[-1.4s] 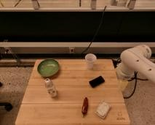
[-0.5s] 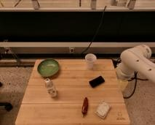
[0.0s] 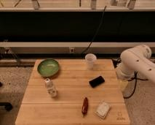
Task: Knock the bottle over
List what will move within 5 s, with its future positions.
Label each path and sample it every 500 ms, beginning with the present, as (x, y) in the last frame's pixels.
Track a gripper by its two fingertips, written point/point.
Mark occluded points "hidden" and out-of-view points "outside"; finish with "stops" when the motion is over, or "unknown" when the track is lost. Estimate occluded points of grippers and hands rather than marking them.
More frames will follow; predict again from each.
robot's right gripper: (120, 91)/(115, 73) (114, 92)/(108, 74) (111, 93)/(104, 75) (105, 94)/(97, 77) (100, 95)/(90, 77) (96, 96)/(85, 79) (94, 98)/(82, 81) (92, 99)/(80, 82) (90, 100)/(77, 84) (87, 101)/(74, 86) (86, 102)/(72, 87)

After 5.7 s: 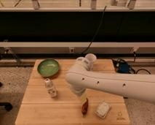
robot's right gripper: (83, 103)/(69, 89) (79, 103)/(66, 90) (77, 103)/(65, 92) (71, 100)/(66, 95) (66, 97)/(65, 96) (64, 96)/(63, 96) (60, 95)/(60, 94) (56, 93)/(55, 92) (54, 92)/(54, 91) (54, 89)/(53, 88) (54, 87)/(53, 86)

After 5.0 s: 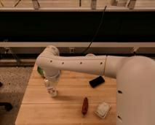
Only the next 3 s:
small clear bottle with white label: (51, 88) (50, 87) (49, 87) (49, 87) (49, 87) (48, 87) (45, 86)

